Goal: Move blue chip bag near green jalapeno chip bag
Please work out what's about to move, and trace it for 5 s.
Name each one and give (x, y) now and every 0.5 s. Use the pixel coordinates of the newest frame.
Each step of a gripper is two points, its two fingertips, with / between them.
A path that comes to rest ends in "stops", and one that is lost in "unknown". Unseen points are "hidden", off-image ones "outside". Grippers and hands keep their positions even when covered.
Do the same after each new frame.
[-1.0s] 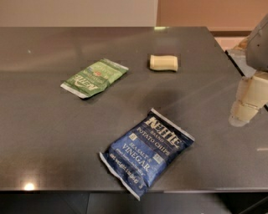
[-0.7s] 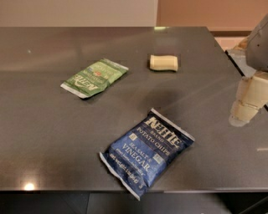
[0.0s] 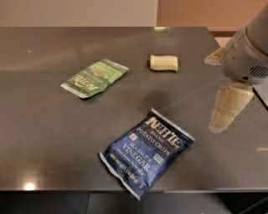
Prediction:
blue chip bag: (147, 153) (147, 153) (147, 153) (147, 153) (146, 152) (145, 151) (144, 150) (141, 135) (133, 119) (121, 105) (111, 92)
robot gripper: (206, 61)/(214, 130) (176, 76)/(191, 143) (158, 87)/(180, 153) (146, 97)/(175, 160) (142, 106)/(170, 161) (142, 114)/(165, 157) (142, 122)/(160, 154) (144, 122)/(151, 137) (137, 108)/(143, 122) (126, 95)/(131, 108) (118, 84)/(121, 96)

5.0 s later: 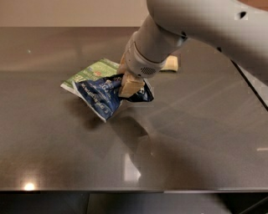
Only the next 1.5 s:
blue chip bag: (111, 92) (109, 86) (108, 84) (109, 82)
robot gripper: (118, 84)/(121, 96) (116, 78)/(119, 90) (116, 76)/(119, 88) (116, 76)/(119, 87)

